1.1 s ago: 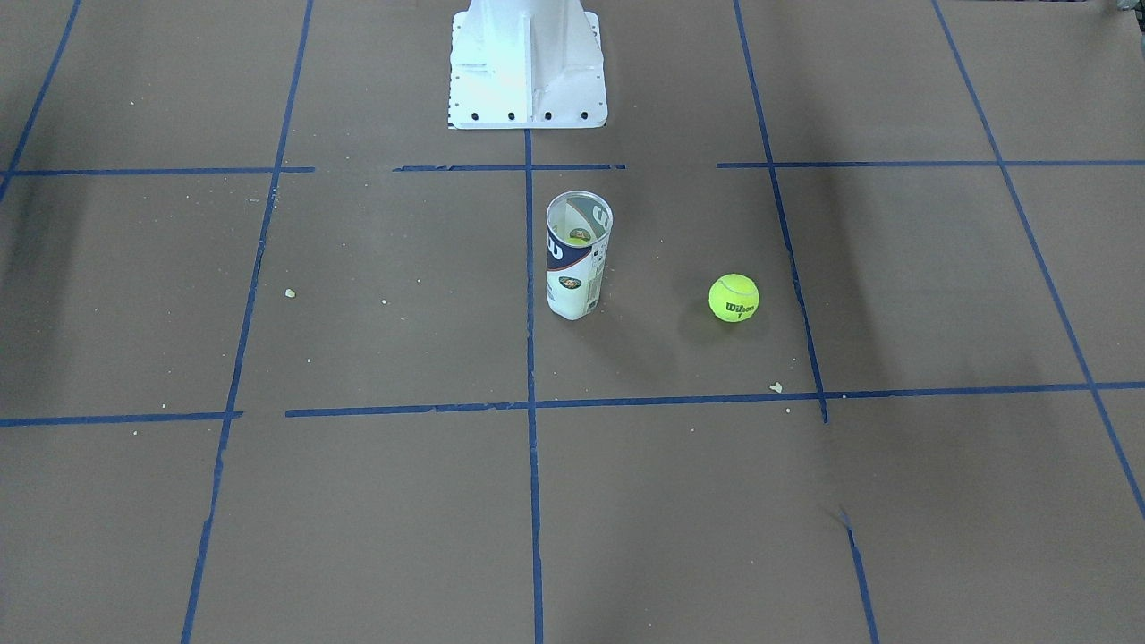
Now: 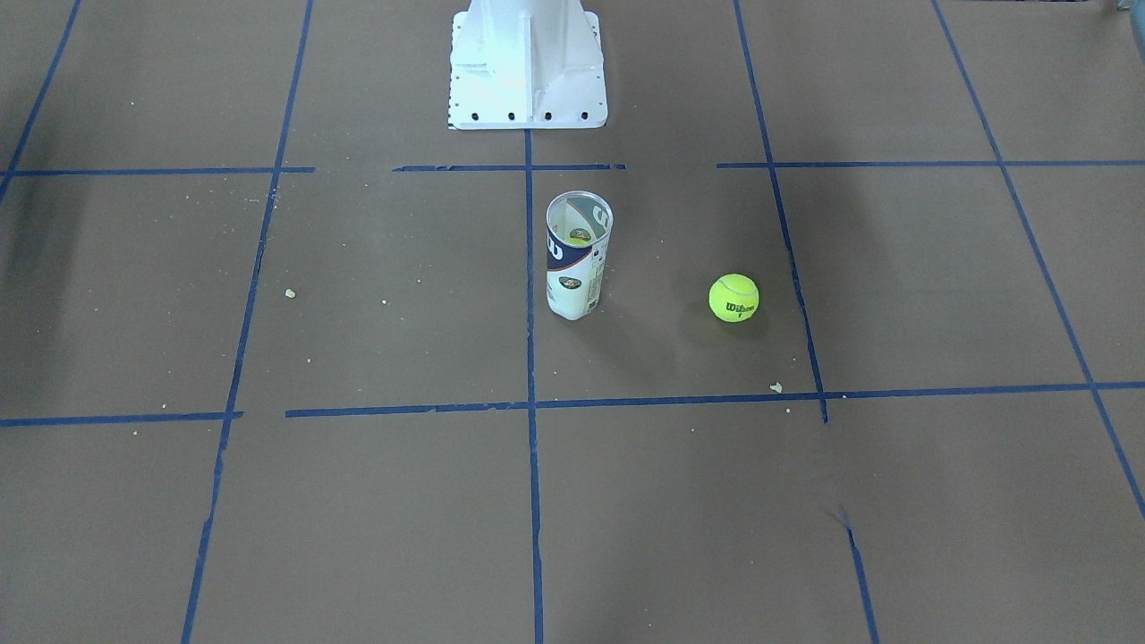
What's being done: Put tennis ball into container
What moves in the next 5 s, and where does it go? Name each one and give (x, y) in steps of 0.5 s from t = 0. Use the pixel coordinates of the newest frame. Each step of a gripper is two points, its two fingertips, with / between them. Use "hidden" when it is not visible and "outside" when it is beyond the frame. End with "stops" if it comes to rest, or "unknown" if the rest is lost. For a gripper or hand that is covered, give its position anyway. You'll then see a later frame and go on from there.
yellow tennis ball: (733, 297) (733, 297) (733, 297) (733, 297) (733, 297) (733, 297) (735, 283) (736, 269) (715, 239) (669, 191) (619, 182)
robot's left gripper: outside (1008, 273)/(940, 272) (830, 298)/(764, 301) (788, 317)/(728, 319) (783, 314)/(724, 316) (768, 304)/(710, 306) (765, 300)/(708, 302) (753, 290)/(713, 291) (786, 226)/(745, 230) (742, 167)/(695, 172) (631, 185)/(585, 188)

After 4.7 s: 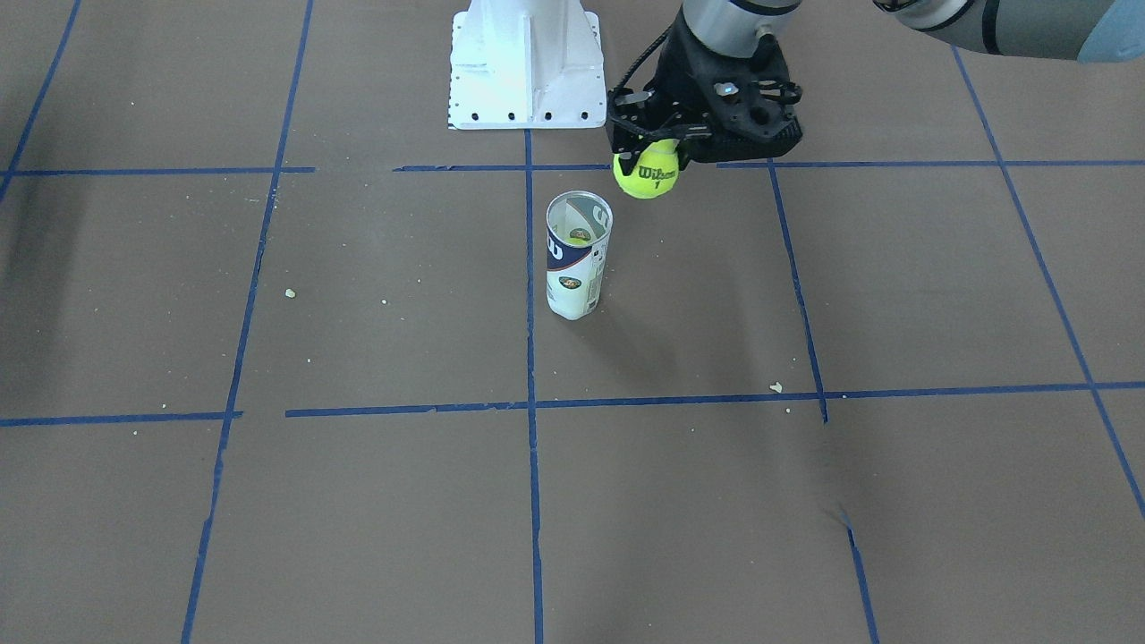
yellow tennis ball: (646, 168) (593, 195) (585, 207) (584, 217) (582, 227) stops
robot's left gripper: (675, 167)/(629, 171) (616, 196)/(570, 199) (612, 206)/(567, 208) (633, 189)/(561, 191) (647, 179)/(574, 179) (772, 221)/(703, 232) (1032, 267)/(958, 272) outside/(1120, 246) outside outside outside

